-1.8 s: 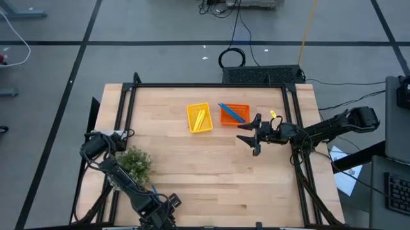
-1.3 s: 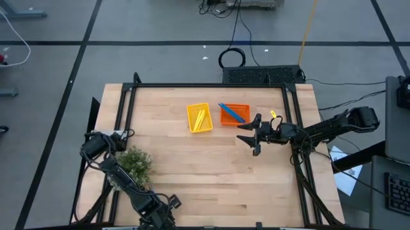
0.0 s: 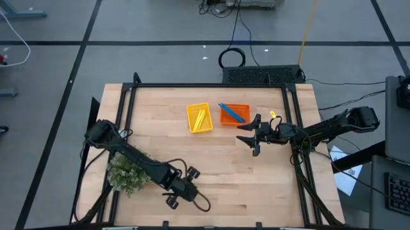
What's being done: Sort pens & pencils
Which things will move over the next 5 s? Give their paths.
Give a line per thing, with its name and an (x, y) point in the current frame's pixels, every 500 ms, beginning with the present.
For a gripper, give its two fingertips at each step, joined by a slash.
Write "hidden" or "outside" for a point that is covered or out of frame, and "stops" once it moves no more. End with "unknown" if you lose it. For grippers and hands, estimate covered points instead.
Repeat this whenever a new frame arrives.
robot's left gripper: (192, 192)/(192, 192) (194, 194)/(189, 200) (192, 192)/(188, 199) (188, 191)/(186, 194) (188, 191)/(186, 195) (190, 192)/(188, 196) (191, 193)/(189, 196) (190, 196)/(190, 196) (193, 192)/(193, 192) (207, 160)/(207, 160) (213, 143)/(213, 143)

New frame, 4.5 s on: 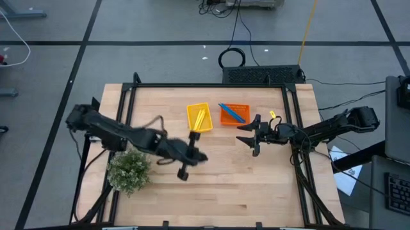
blue pen: hidden (211, 144) (202, 141) (201, 142) (201, 142) (202, 142) (214, 139) (239, 129) (240, 121) (237, 109) (237, 111)
robot's left gripper: (207, 160)/(207, 160) (213, 143)/(213, 143) (200, 137)/(200, 137) (202, 139)/(202, 139) (202, 139)/(202, 139) (202, 139)/(202, 139) (200, 135)/(200, 141) (184, 132)/(185, 139) stops
robot's right gripper: (236, 136)/(237, 128) (236, 137)/(237, 129) (236, 145)/(236, 137) (213, 151)/(212, 142) (201, 149)/(201, 141) (199, 146)/(199, 146) (211, 142)/(211, 141) (236, 131)/(236, 131) (238, 124)/(238, 124) (238, 113)/(238, 113) (238, 117)/(239, 116)

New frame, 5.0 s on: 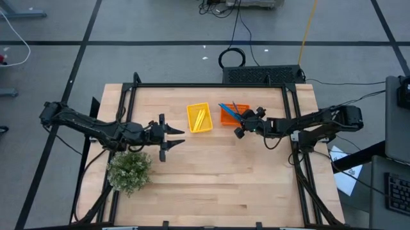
robot's left gripper: (185, 132)/(185, 140) (184, 133)/(185, 141) (183, 125)/(184, 131) (171, 111)/(171, 111) (166, 125)/(166, 125) (160, 130)/(160, 130) (162, 137)/(162, 137) stops
robot's right gripper: (238, 117)/(239, 116) (237, 117)/(240, 114) (230, 130)/(231, 126) (230, 129)/(231, 128) (230, 130)/(231, 129) (230, 130)/(231, 129) (231, 135)/(231, 134) (249, 135)/(249, 135) (254, 145)/(254, 145) stops

